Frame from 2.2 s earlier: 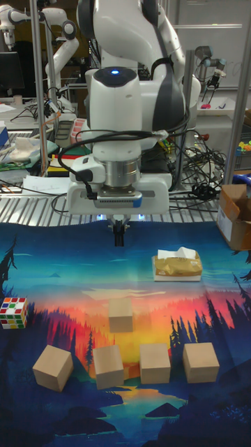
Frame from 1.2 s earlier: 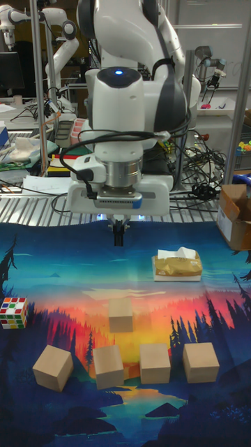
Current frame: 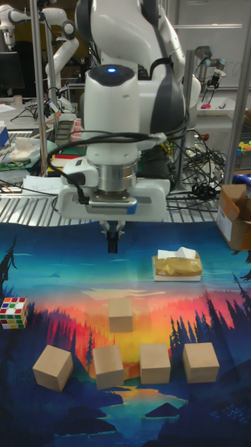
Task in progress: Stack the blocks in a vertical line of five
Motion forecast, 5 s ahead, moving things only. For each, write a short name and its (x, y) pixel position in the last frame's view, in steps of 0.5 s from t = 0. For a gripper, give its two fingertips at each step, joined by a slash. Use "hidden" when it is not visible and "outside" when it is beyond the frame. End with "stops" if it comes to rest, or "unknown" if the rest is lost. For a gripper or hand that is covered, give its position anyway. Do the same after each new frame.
robot gripper: (111, 253)/(115, 253) (98, 259)/(103, 259) (88, 267)/(93, 267) (79, 276)/(85, 276) (79, 276)/(85, 276) (80, 276)/(85, 276) (79, 276)/(85, 277) (78, 275)/(84, 277) (77, 278)/(82, 279) (74, 284)/(79, 285) (68, 296)/(73, 297)

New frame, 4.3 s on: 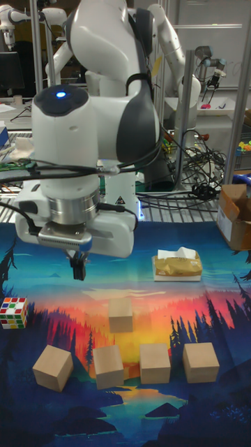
robot gripper: (76, 279)/(82, 280) (70, 291)/(76, 292) (64, 303)/(70, 304) (59, 316)/(64, 317) (55, 330)/(60, 331) (50, 344)/(56, 345) (48, 351)/(54, 352) (47, 353)/(53, 354) (41, 353)/(59, 355) (32, 352)/(68, 356) (28, 352)/(73, 357)

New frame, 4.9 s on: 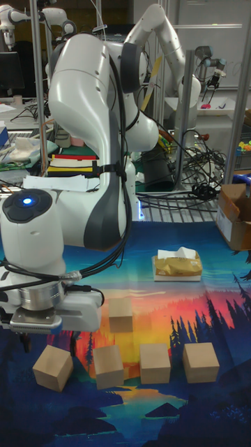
robot gripper: (27, 352)/(73, 356) (30, 352)/(74, 360) (32, 353)/(74, 363) (32, 354)/(73, 365) (31, 355)/(72, 367) (31, 356)/(71, 369) (32, 357)/(70, 370) (34, 358)/(69, 370) (35, 358)/(68, 370) (37, 359)/(68, 370) (38, 360)/(67, 370)

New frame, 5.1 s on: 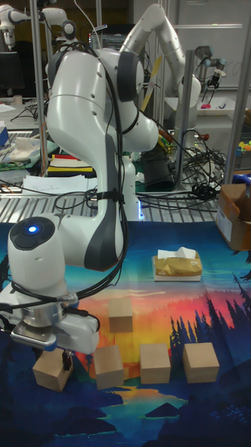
wooden block: (53, 368) (68, 347) (83, 326) (96, 311) (113, 298) (115, 296) (117, 295) (118, 294) (118, 295) stops
robot gripper: (38, 360)/(67, 370) (53, 339)/(82, 347) (68, 318)/(97, 324) (81, 304)/(111, 308) (97, 294)/(127, 293) (100, 293)/(129, 291) (102, 291)/(131, 289) (104, 291)/(132, 289) (104, 291)/(132, 290) stops

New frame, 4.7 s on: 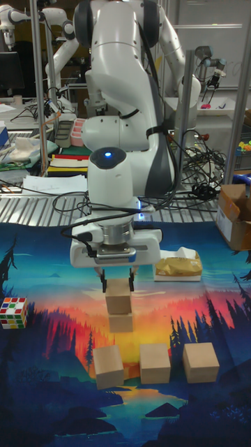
robot gripper: (104, 292)/(133, 291) (104, 292)/(132, 292) (104, 293)/(132, 293) (104, 293)/(132, 294) (105, 293)/(132, 294) (103, 293)/(134, 295) (101, 293)/(137, 295) (100, 291)/(138, 294) (100, 289)/(138, 293) (101, 288)/(139, 291) (102, 287)/(141, 292)

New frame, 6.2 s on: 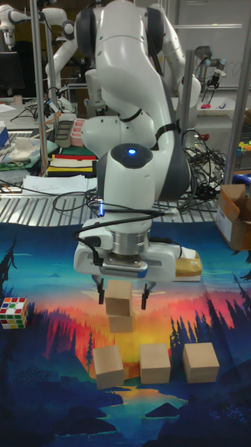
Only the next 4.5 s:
robot gripper: (101, 304)/(143, 309) (110, 311)/(153, 318) (116, 317)/(161, 325) (117, 317)/(161, 325) (117, 317)/(161, 324) (116, 317)/(161, 323) (120, 318)/(164, 324) (123, 319)/(167, 324) (145, 327)/(189, 334) (163, 334)/(207, 341)

